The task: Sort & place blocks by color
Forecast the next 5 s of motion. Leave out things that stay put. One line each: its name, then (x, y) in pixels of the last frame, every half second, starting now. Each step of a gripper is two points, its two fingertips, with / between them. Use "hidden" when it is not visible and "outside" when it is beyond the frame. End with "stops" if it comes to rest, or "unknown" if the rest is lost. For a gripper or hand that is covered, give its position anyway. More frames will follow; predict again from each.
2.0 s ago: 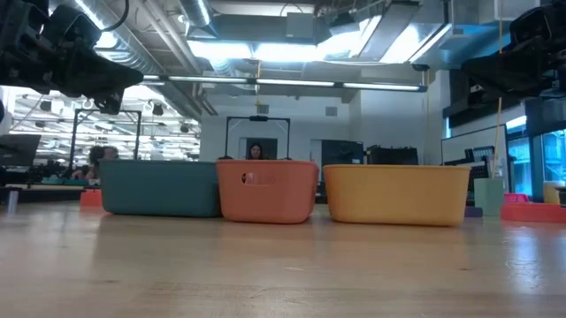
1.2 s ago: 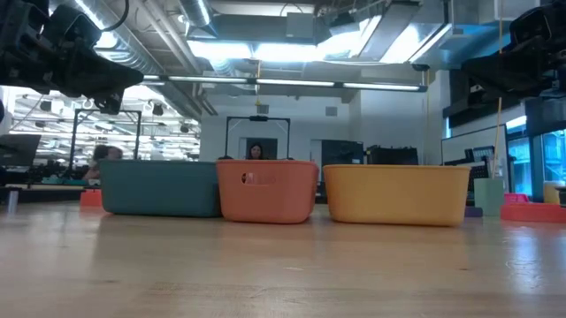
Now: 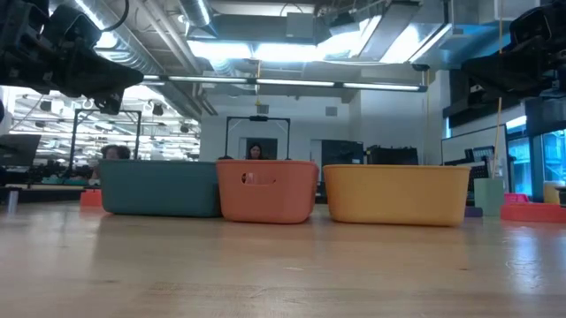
large green block: (489, 196) (489, 196) (489, 196) (489, 196) (489, 196) (489, 196) (489, 196) (489, 196) (489, 196) (489, 196) (481, 164)
robot's right gripper: (460, 68)/(458, 70) (460, 68)/(458, 70) (460, 68)/(458, 69) (460, 68)/(458, 70) outside (414, 22)/(415, 28) (452, 109)/(485, 115) (466, 160)/(501, 160) (472, 195)/(510, 196) (467, 193)/(496, 195) (471, 171)/(487, 173)

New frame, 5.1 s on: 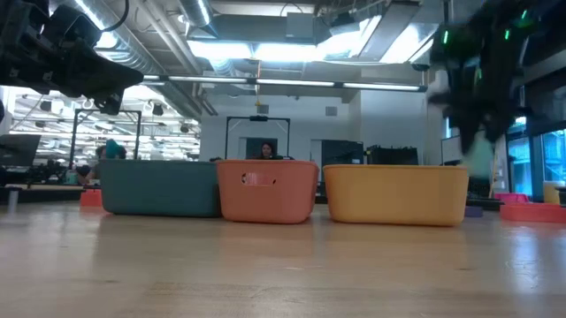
large green block: (478, 155) hidden (369, 4) (352, 2) hidden (341, 2) (373, 66) (417, 148) hidden hidden hidden
robot's left gripper: (143, 78)/(143, 78) (143, 78)/(143, 78) (143, 79)/(143, 79) (151, 27)/(151, 27) outside outside outside outside stops
robot's right gripper: (458, 147)/(472, 150) (392, 11)/(393, 28) outside outside/(354, 4) outside outside (382, 80)/(383, 90) (410, 173)/(407, 172) (402, 181)/(398, 179) (409, 178)/(403, 175) (426, 112)/(414, 122)

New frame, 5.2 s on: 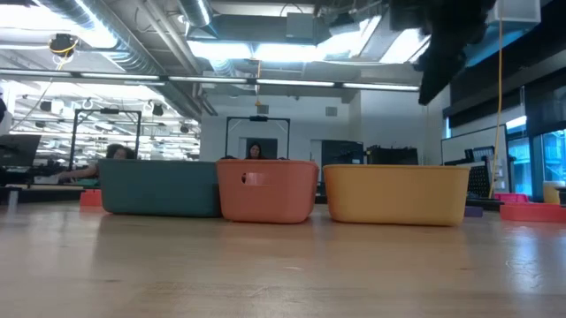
robot's left gripper: outside outside outside (141, 133)/(163, 129) (135, 177)/(159, 173) (134, 191)/(159, 188) (138, 194)/(161, 191) (154, 185)/(166, 182) (204, 36)/(206, 24) outside outside
robot's right gripper: (420, 84)/(419, 103) outside outside outside outside outside outside outside outside outside outside

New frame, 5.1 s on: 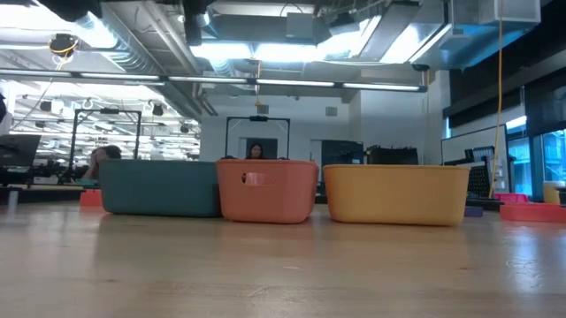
small green block: hidden hidden hidden hidden hidden hidden hidden hidden hidden (372, 107) (375, 165)
robot's right gripper: outside outside outside outside outside outside outside outside (349, 0)/(349, 17) (355, 126)/(357, 132) (360, 186)/(363, 187)

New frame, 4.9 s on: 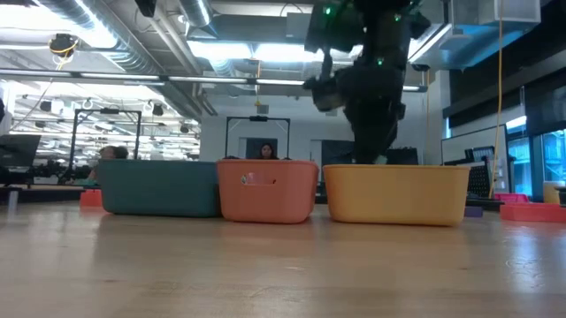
robot's left gripper: outside outside outside outside outside outside outside outside (110, 5)/outside outside outside
robot's right gripper: (358, 177)/(361, 180) (361, 200)/(364, 200) (360, 199)/(364, 200) (367, 140)/(368, 145) (347, 20)/(349, 44) outside outside outside outside outside outside

